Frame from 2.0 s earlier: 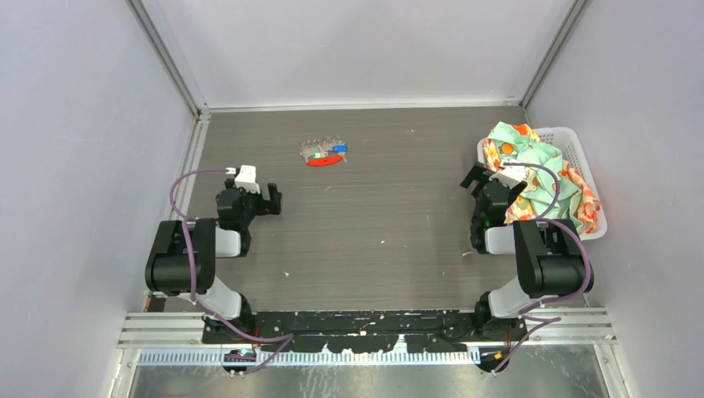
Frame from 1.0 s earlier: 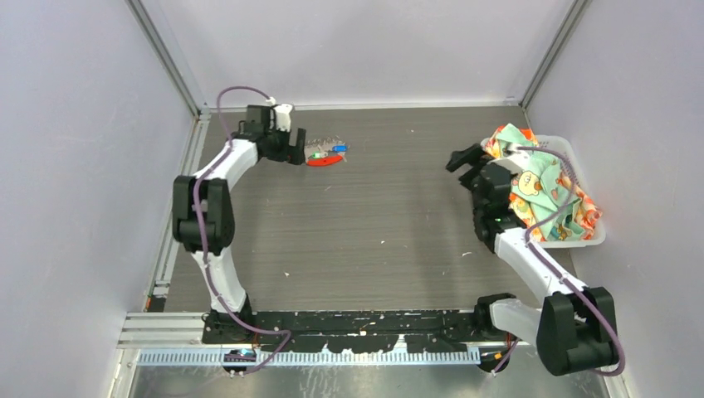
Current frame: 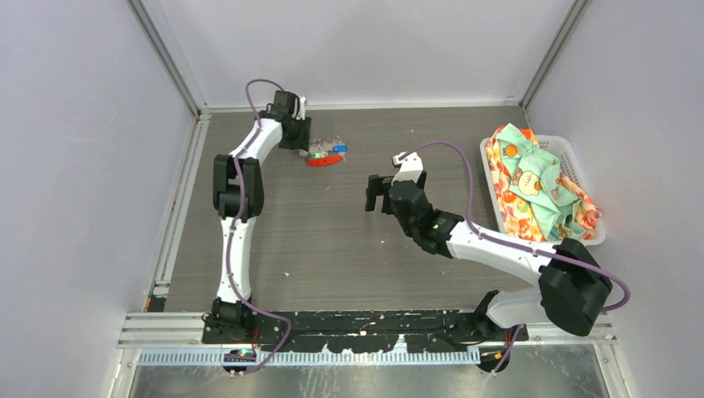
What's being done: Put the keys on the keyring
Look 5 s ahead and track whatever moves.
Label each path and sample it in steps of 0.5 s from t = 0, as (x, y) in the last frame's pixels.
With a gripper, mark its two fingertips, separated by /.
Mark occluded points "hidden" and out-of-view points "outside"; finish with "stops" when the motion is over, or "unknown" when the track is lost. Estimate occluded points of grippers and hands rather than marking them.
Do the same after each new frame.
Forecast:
metal keyring holder with red handle: (322, 152) (332, 156) (343, 177) (347, 205) (345, 226) (338, 231) (331, 226) (319, 226) (305, 229) (288, 215) (282, 209)
key with green tag: (316, 155) (321, 158) (337, 182) (340, 211) (339, 231) (337, 237) (333, 250) (318, 267) stops
key with blue tag: (341, 151) (350, 155) (354, 159) (354, 159) (354, 159) (354, 159) hidden (356, 192) (364, 228) hidden hidden
robot's left gripper: (296, 148)/(308, 149) (311, 154)/(312, 154) (325, 192)/(326, 192) (341, 219)/(342, 219) (330, 236)/(331, 236) (322, 241)/(323, 242) (325, 214)/(326, 214) (313, 206)/(314, 206) (299, 201)/(299, 201) (287, 194)/(288, 194) (270, 188)/(271, 188)
robot's right gripper: (369, 191)/(401, 188) (374, 193)/(404, 190) (389, 193)/(418, 193) (412, 195)/(438, 199) (375, 152)/(397, 155) (350, 151)/(369, 152) (349, 159)/(355, 158) (363, 188)/(364, 188) (372, 234)/(372, 234) (335, 249)/(341, 247) (314, 269)/(317, 268)

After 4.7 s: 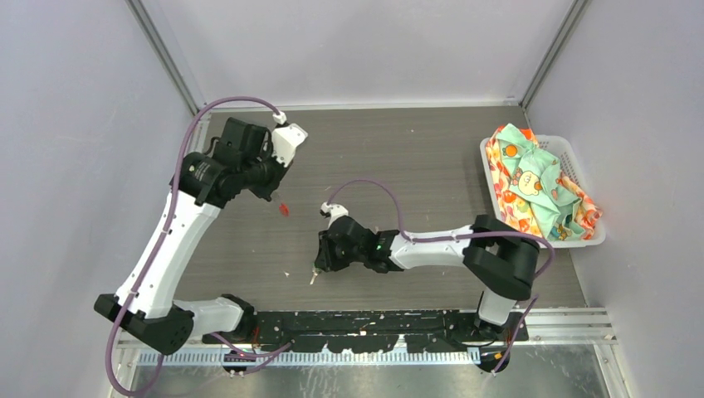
metal keyring holder with red handle: (279, 204) (285, 212) (298, 234) (310, 256) (313, 263) (309, 260) (311, 251) (314, 250) (312, 255) stops
robot's left gripper: (276, 185)/(277, 185) (269, 189)/(270, 190) (288, 199)/(288, 199) (302, 227)/(303, 227) (306, 234)/(306, 235) (308, 237)/(308, 238) (311, 232)/(311, 232) (313, 229)/(313, 230) (314, 228)/(314, 229) (319, 226)/(319, 227) (317, 217)/(317, 239)
robot's right gripper: (317, 264)/(321, 263) (322, 262)/(325, 262) (345, 237)/(353, 235) (325, 229)/(334, 216) (310, 239)/(313, 227) (309, 240)/(311, 230) (307, 241)/(308, 236) (312, 233)/(313, 227) (312, 230)/(312, 230) (315, 230)/(315, 230) (321, 233)/(321, 233)

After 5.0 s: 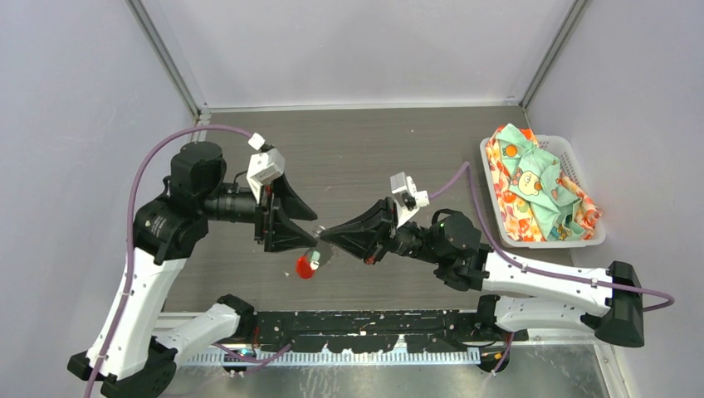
metal keyring holder with red handle: (313, 258) (322, 260) (328, 261) (333, 262) (330, 264) (316, 261) (311, 264) (310, 266) (306, 261) (303, 277) (313, 265)
robot's left gripper: (316, 219)/(316, 242) (310, 230)/(309, 247) (320, 232)/(319, 240) (320, 233)/(319, 238) (318, 236)/(318, 238) (319, 234)/(319, 237) (317, 239)/(317, 239) (300, 248)/(300, 249) (300, 251)/(299, 252) (301, 253)/(301, 254) (307, 243)/(307, 244)
robot's right gripper: (322, 231)/(322, 231) (329, 230)/(329, 230) (323, 237)/(323, 237) (324, 235)/(324, 235) (325, 234)/(325, 234) (323, 234)/(323, 234) (323, 238)/(324, 231) (354, 239)/(358, 217) (336, 241)/(341, 219) (324, 241)/(330, 209) (318, 245)/(319, 221)

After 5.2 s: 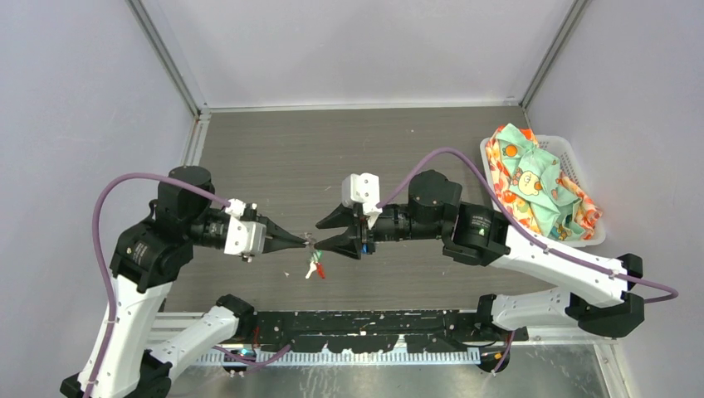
robot's left gripper: (307, 243)/(307, 244) (307, 243)/(306, 243) (306, 242)/(306, 243) (306, 242)/(306, 242) (305, 242)/(305, 243) (305, 240)/(305, 241) (303, 229)/(303, 245) (302, 233)/(302, 241) (305, 232)/(305, 235) (307, 236)/(307, 237) (306, 238)/(306, 239)
robot's right gripper: (315, 244)/(316, 226) (305, 240)/(305, 234) (305, 237)/(305, 237) (312, 242)/(312, 236) (311, 245)/(312, 233) (308, 240)/(308, 234) (308, 233)/(308, 233) (308, 227)/(308, 227) (304, 228)/(304, 228) (307, 238)/(310, 219) (313, 236)/(314, 221)

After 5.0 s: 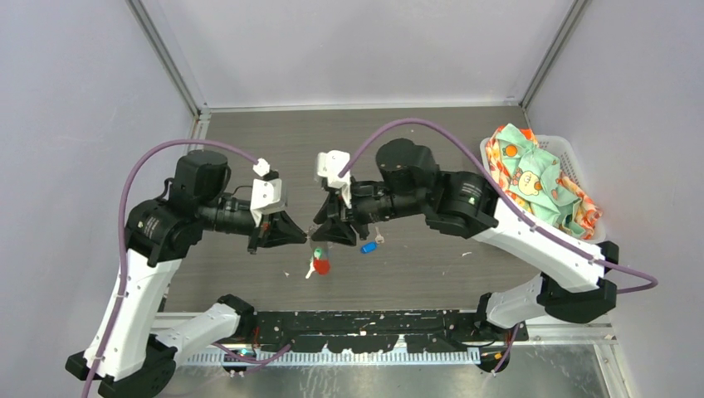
robot's right gripper: (313, 237)/(314, 222) (312, 243)/(312, 231) (305, 238)/(305, 233) (309, 231)/(309, 231) (313, 222)/(313, 222) (310, 223)/(310, 223) (312, 222)/(312, 222) (312, 223)/(312, 223) (311, 228)/(311, 228) stops

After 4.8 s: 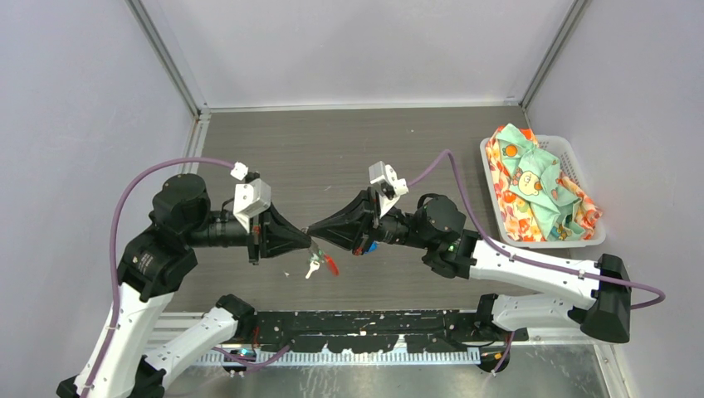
metal keyring holder with red handle: (326, 257) (317, 258) (310, 255) (316, 268) (317, 258) (315, 257) (313, 260) (318, 255) (315, 264) (319, 264) (327, 254)

